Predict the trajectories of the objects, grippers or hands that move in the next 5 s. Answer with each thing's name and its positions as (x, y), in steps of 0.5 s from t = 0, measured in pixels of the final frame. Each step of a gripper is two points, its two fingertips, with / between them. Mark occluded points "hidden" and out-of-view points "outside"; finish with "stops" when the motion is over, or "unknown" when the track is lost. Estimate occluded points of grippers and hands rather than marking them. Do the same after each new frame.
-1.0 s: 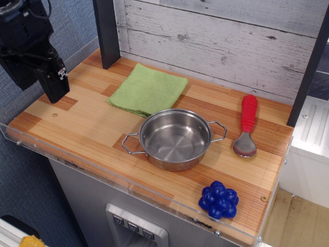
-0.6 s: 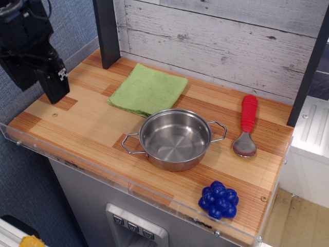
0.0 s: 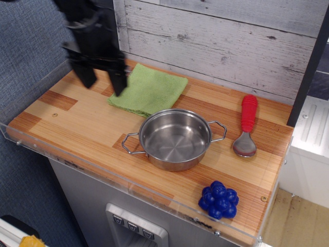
green cloth: (148, 91) (148, 91) (149, 92) (148, 92) (131, 102) (109, 116) (93, 124) (88, 127) (84, 129) stops
black robot gripper: (89, 87)/(119, 96) (125, 90)/(153, 98) (132, 92)/(159, 101) (132, 91)/(157, 102) (115, 99)/(138, 113) (92, 112)/(116, 127) (76, 120)/(100, 136) (68, 114)/(94, 129) (62, 101)/(90, 116) (83, 86)/(113, 100) (121, 72)/(151, 87)

